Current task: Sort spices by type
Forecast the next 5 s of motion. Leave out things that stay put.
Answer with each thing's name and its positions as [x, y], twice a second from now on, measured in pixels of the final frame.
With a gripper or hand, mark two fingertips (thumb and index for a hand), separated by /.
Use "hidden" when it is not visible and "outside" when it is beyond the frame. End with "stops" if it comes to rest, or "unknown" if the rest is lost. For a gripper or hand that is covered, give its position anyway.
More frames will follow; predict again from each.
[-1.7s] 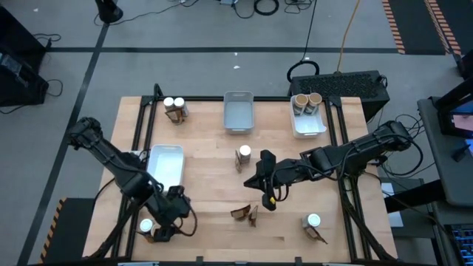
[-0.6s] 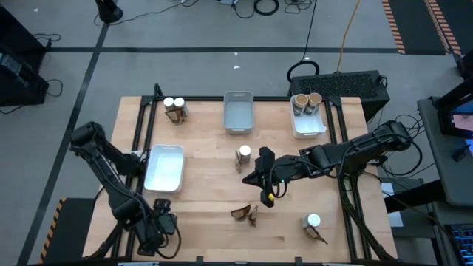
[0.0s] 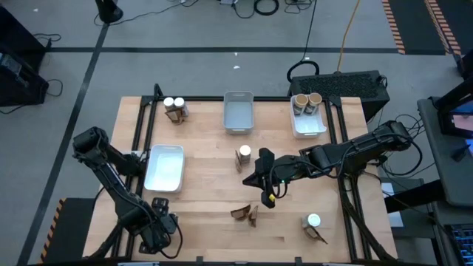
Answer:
spice jar with tan lid: hidden hidden hidden hidden [206, 189] [214, 160] [213, 147] [212, 145] stops
robot's left gripper: [164, 220]/[159, 240] [163, 221]/[158, 239] [164, 221]/[161, 237] [177, 209]/[173, 225] [198, 183]/[195, 198] [211, 148]/[209, 162] [210, 137]/[211, 149] [211, 135]/[211, 147] [210, 135]/[210, 148] [209, 131]/[209, 145] [194, 113]/[197, 129]
robot's right gripper: [243, 182]/[243, 182] [243, 182]/[243, 182] [243, 182]/[243, 182] [244, 181]/[244, 181] [255, 181]/[255, 181] [260, 174]/[260, 174] [255, 128]/[255, 128] [257, 119]/[257, 119] [254, 124]/[254, 124] [253, 124]/[253, 124] [236, 121]/[236, 121]

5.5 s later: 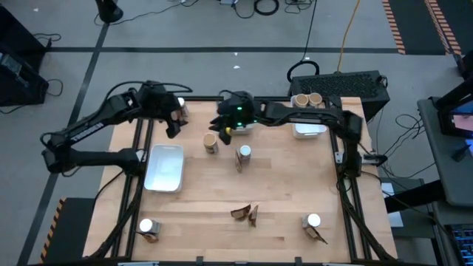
spice jar with tan lid: [211, 143] [211, 143] [211, 143] [211, 143] [211, 143] [223, 132] [252, 114] [293, 112] [300, 114] [306, 116] [304, 117]
robot's left gripper: [182, 109]/[188, 123] [183, 111]/[188, 126] [183, 111]/[188, 126] [183, 111]/[188, 126] [183, 111]/[188, 125] [182, 110]/[188, 125] [183, 108]/[190, 122] [184, 104]/[191, 117] [189, 106]/[196, 118] stops
robot's right gripper: [209, 128]/[210, 123] [204, 140]/[210, 125] [204, 149]/[209, 132] [205, 150]/[209, 135] [205, 148]/[208, 137] [214, 134]/[217, 123] [250, 115]/[252, 104] [290, 112]/[296, 103] [303, 112]/[310, 104] [301, 114]/[309, 107] [298, 117]/[305, 110]

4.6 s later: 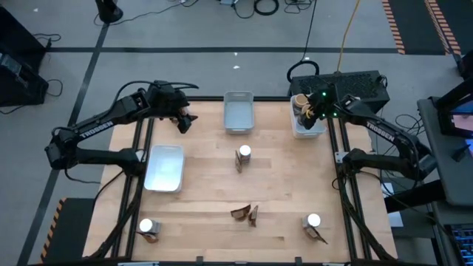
robot's left gripper: [190, 105]/[198, 117] [191, 104]/[199, 116] [191, 104]/[199, 116] [191, 104]/[199, 116] [194, 104]/[201, 117] [200, 102]/[206, 115] [221, 117]/[223, 131] [230, 120]/[229, 135] [231, 127]/[228, 142] [233, 147]/[231, 161] [231, 166]/[234, 181]
robot's right gripper: [300, 115]/[308, 108] [297, 117]/[305, 110] [296, 118]/[306, 110] [294, 109]/[305, 100] [279, 106]/[287, 96] [260, 127]/[265, 113] [254, 148]/[258, 136] [253, 161]/[259, 149] [245, 172]/[254, 163] [250, 188]/[256, 175] [254, 204]/[256, 187]

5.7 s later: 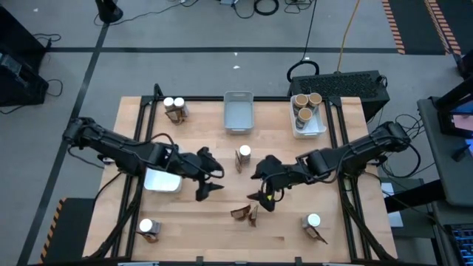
robot's left gripper: [223, 170]/[224, 187] [211, 146]/[208, 163] [217, 136]/[217, 151] [226, 130]/[232, 142] [230, 132]/[236, 143] [235, 134]/[239, 147] [237, 137]/[242, 150] [232, 141]/[237, 154] [229, 141]/[236, 153] [226, 142]/[235, 153] [224, 142]/[233, 152]
robot's right gripper: [247, 196]/[251, 178] [229, 170]/[237, 158] [233, 168]/[242, 156] [257, 163]/[261, 147] [261, 154]/[267, 139] [264, 159]/[272, 145] [269, 162]/[278, 149] [270, 163]/[279, 148] [271, 163]/[279, 148] [271, 161]/[279, 146] [271, 159]/[279, 144]

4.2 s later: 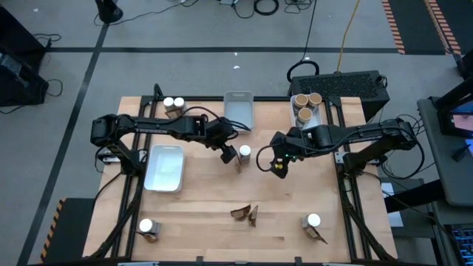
robot's left gripper: [227, 142]/[235, 153] [224, 143]/[233, 153] [223, 142]/[233, 151] [228, 143]/[237, 153] [232, 145]/[241, 155] [233, 149]/[242, 158] [232, 153]/[242, 162] [231, 153]/[239, 161] [230, 155]/[235, 160] [232, 156]/[232, 157] [232, 152]/[232, 152]

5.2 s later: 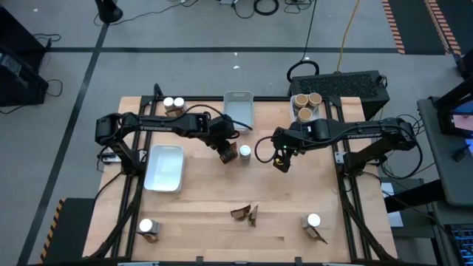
orange-brown spice packet: [230, 152] [226, 139] [223, 114] [229, 93] [235, 95] [232, 96] [230, 97] [230, 99] [229, 105] [232, 109] [236, 112]
human hand: outside outside outside outside outside [200, 254]/[203, 241] [201, 250]/[205, 237] [200, 252]/[203, 238] [197, 255]/[200, 241] [193, 260]/[197, 249] [191, 264]/[197, 254]
robot's left gripper: [230, 149]/[230, 149] [226, 136]/[226, 136] [222, 110]/[222, 110] [230, 91]/[230, 91] [236, 91]/[236, 91] [231, 93]/[231, 93] [230, 93]/[230, 93] [230, 91]/[230, 94] [227, 87]/[228, 91] [225, 94]/[225, 99] [227, 103]/[226, 108]
robot's right gripper: [274, 158]/[282, 143] [273, 156]/[281, 142] [261, 151]/[269, 136] [253, 127]/[257, 121] [256, 119]/[256, 119] [256, 118]/[256, 118] [256, 118]/[256, 118] [256, 121]/[256, 121] [257, 124]/[257, 124] [260, 122]/[260, 122] [261, 125]/[261, 125]

